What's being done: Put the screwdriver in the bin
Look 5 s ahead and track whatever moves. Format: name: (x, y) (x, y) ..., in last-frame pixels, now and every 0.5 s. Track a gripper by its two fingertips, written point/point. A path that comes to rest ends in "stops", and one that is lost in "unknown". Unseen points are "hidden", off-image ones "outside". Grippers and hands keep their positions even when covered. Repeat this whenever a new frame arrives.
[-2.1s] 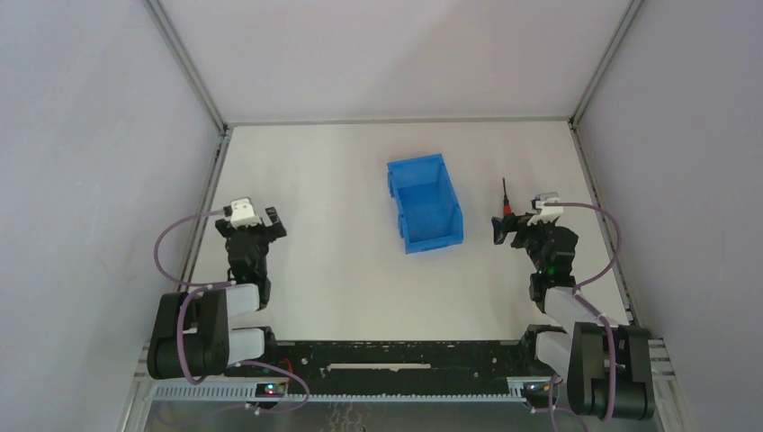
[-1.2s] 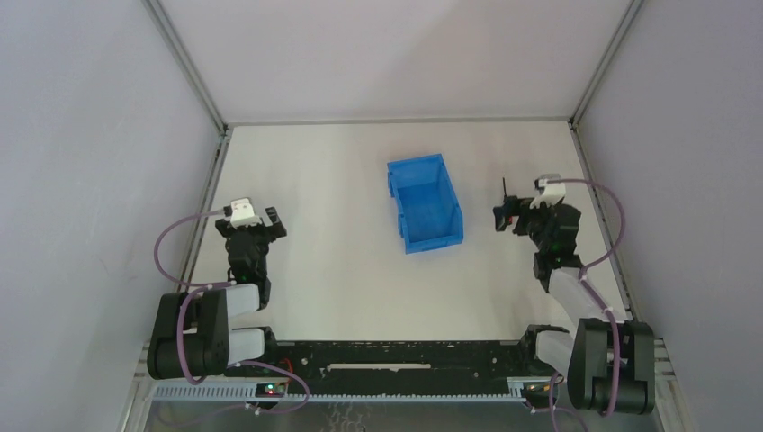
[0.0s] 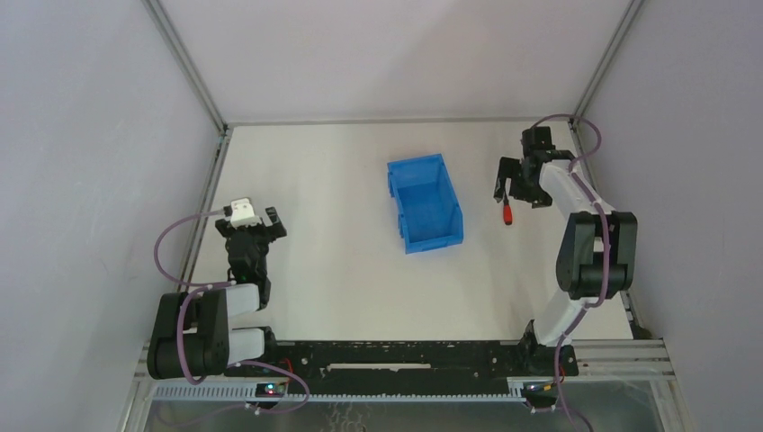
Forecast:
red-handled screwdriver: (507, 203) (507, 203) (507, 203) (506, 202) (507, 201) (512, 195) (504, 183) (475, 167) (446, 155) (427, 168) (422, 190)
right gripper: (497, 200)/(531, 206) (495, 208)/(526, 213) (493, 214)/(522, 218) (496, 217)/(514, 219) (501, 215)/(511, 216) (506, 211)/(516, 212) (499, 201)/(509, 202) (473, 189)/(483, 188) (447, 180)/(457, 177) (431, 191)/(440, 187) (426, 207)/(436, 204)

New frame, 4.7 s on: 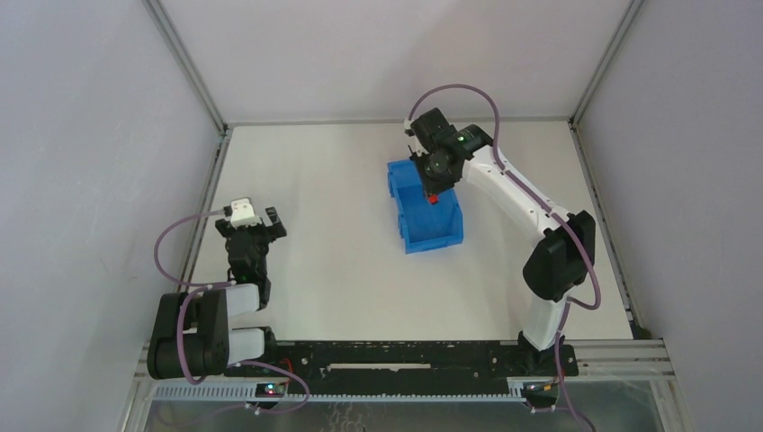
red-handled screwdriver: (422, 175) (422, 199) (420, 205) (422, 208) (427, 207) stops
right gripper: (427, 196)/(436, 192) (426, 215)/(435, 211) (422, 220)/(433, 216) (419, 222)/(437, 216) (416, 214)/(442, 206) (420, 197)/(448, 191) (469, 187)/(495, 185) (508, 185)/(530, 186) (516, 183)/(538, 185) stops

